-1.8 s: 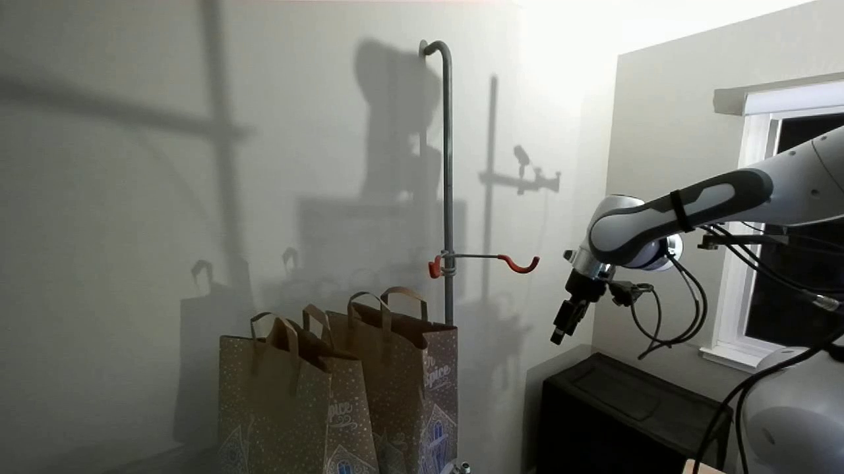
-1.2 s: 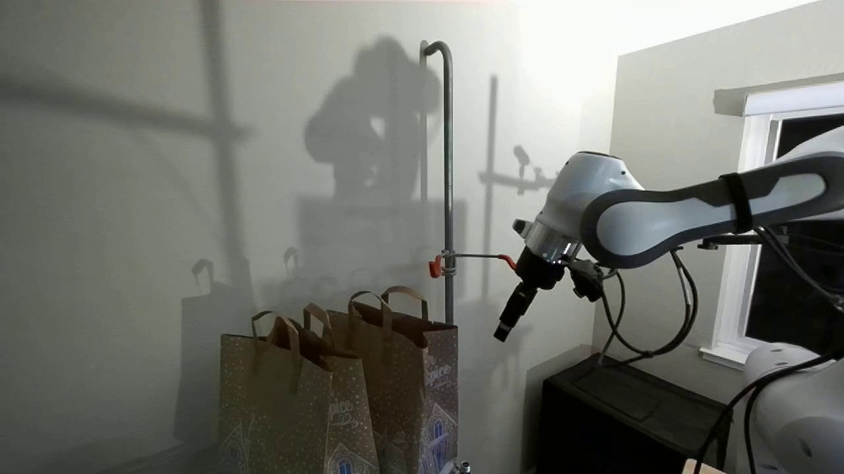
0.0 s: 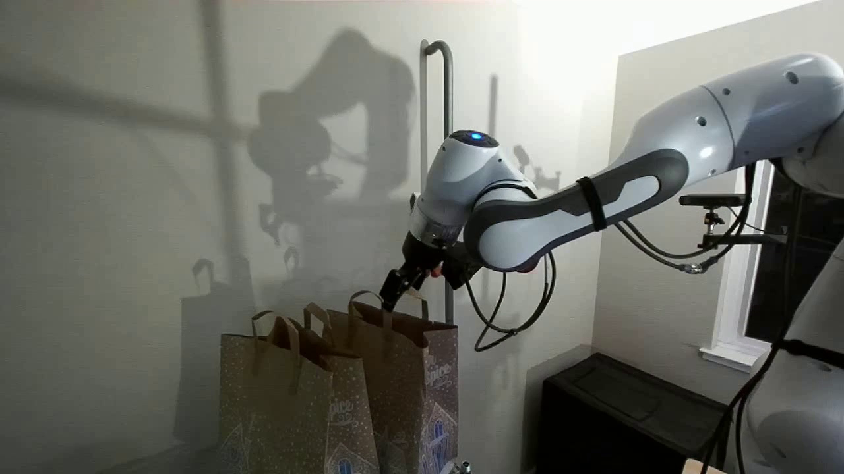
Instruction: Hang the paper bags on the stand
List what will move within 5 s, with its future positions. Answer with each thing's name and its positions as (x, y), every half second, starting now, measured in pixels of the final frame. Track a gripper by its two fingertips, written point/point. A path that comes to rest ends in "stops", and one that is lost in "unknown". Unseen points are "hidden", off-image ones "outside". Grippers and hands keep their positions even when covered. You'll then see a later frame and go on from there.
brown paper bag: (396, 402) (396, 402) (396, 402) (396, 402) (397, 402) (397, 400) (399, 395) (406, 386) (424, 379) (453, 372) (492, 365)
gripper: (414, 288)/(388, 308) (402, 286)/(371, 298) (393, 291)/(363, 306) (392, 282)/(363, 303) (408, 280)/(381, 301) (405, 295)/(388, 308) (400, 298)/(396, 300) (398, 299)/(397, 300) (410, 280)/(408, 282) (467, 274)/(466, 275) (517, 276)/(517, 277)

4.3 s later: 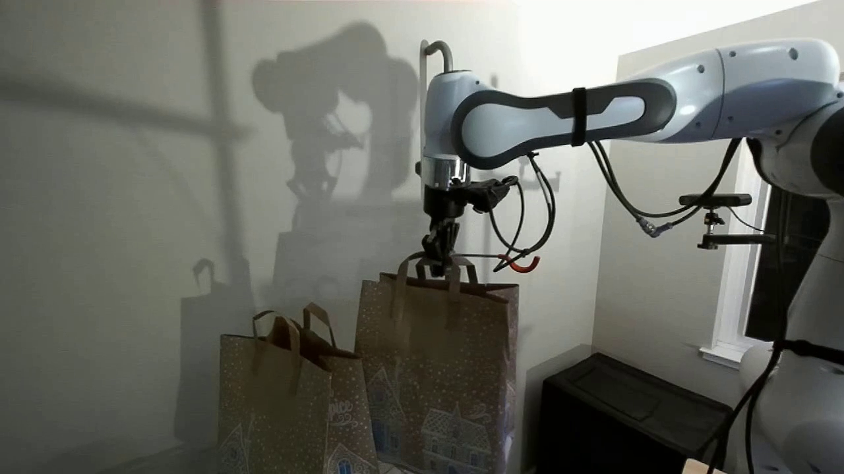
brown paper bag: (435, 375) (474, 369) (513, 362) (548, 355) (544, 341) (539, 335) (533, 337) (528, 339) (530, 342) (519, 338) (514, 335)
gripper: (440, 273)/(439, 274) (495, 274)/(495, 275) (535, 274)/(536, 275) (551, 267)/(552, 267) (555, 256)/(556, 257) (542, 252)/(543, 253) (535, 259)/(537, 260) (527, 259)/(529, 259) (519, 265)/(521, 266) (518, 264)/(519, 264) (527, 258)/(528, 258)

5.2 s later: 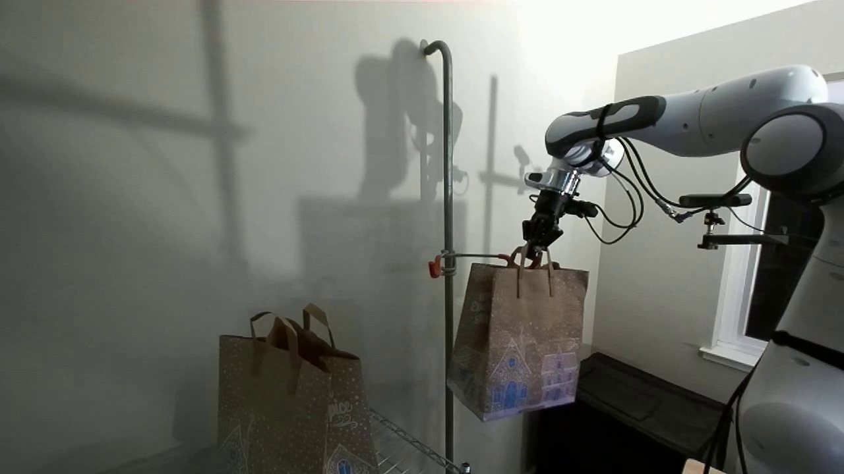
brown paper bag: (518, 336) (531, 346) (541, 345) (552, 344) (530, 329) (531, 336) (523, 335) (521, 345) (524, 353) (526, 353) (517, 349)

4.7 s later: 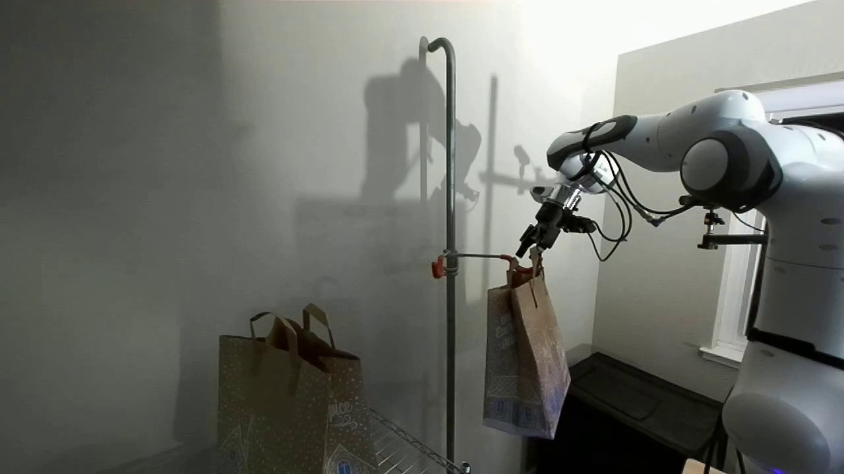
brown paper bag: (526, 353) (509, 345) (491, 338) (485, 336) (486, 338) (487, 340) (479, 346) (480, 343) (482, 343) (477, 347) (484, 343)
gripper: (519, 258)/(531, 261) (522, 252)/(535, 246) (521, 255)/(530, 247) (521, 253)/(529, 246) (522, 237)/(528, 237) (519, 233)/(523, 241) (495, 256)/(497, 272) (449, 290)/(450, 318) (393, 316)/(389, 343) (351, 318)/(337, 336) (319, 314)/(298, 330)

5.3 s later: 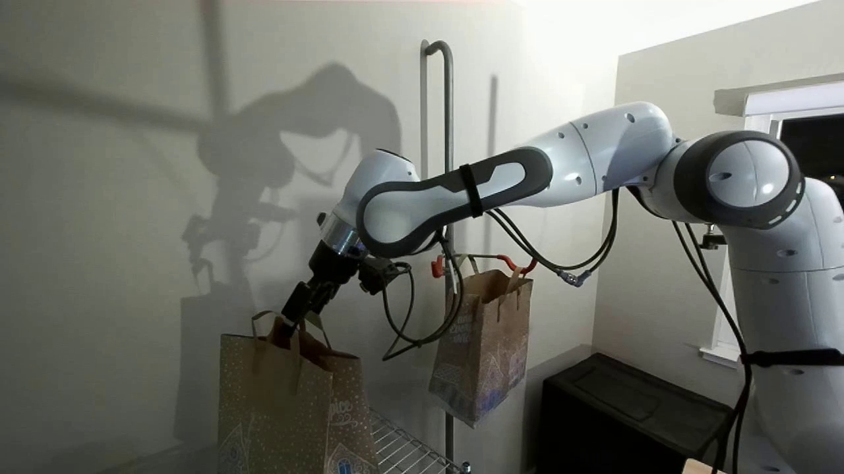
brown paper bag: (295, 427) (295, 427) (295, 427) (295, 427) (297, 425) (306, 421) (322, 412) (339, 405) (404, 366) (419, 357) (435, 348)
gripper: (310, 318)/(286, 334) (310, 297)/(279, 316) (315, 306)/(281, 328) (313, 327)/(283, 345) (306, 339)/(294, 346) (302, 341)/(301, 342) (307, 326)/(306, 327) (337, 313)/(336, 314) (396, 277)/(396, 278) (440, 261)/(441, 261) (446, 260)/(446, 260)

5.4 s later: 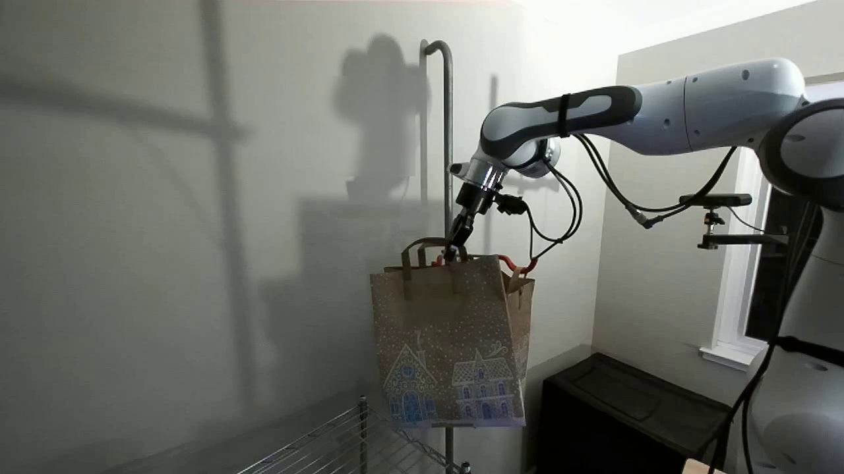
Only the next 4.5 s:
brown paper bag: (447, 341) (450, 346) (452, 351) (452, 357) (449, 366) (435, 367) (434, 373) stops
gripper: (447, 260)/(447, 260) (450, 263)/(450, 264) (454, 273)/(454, 273) (452, 280)/(452, 280) (453, 285)/(453, 285) (456, 283)/(452, 283) (459, 278)/(453, 278) (466, 273)/(461, 274) (506, 262)/(501, 269) (542, 259)/(537, 269)

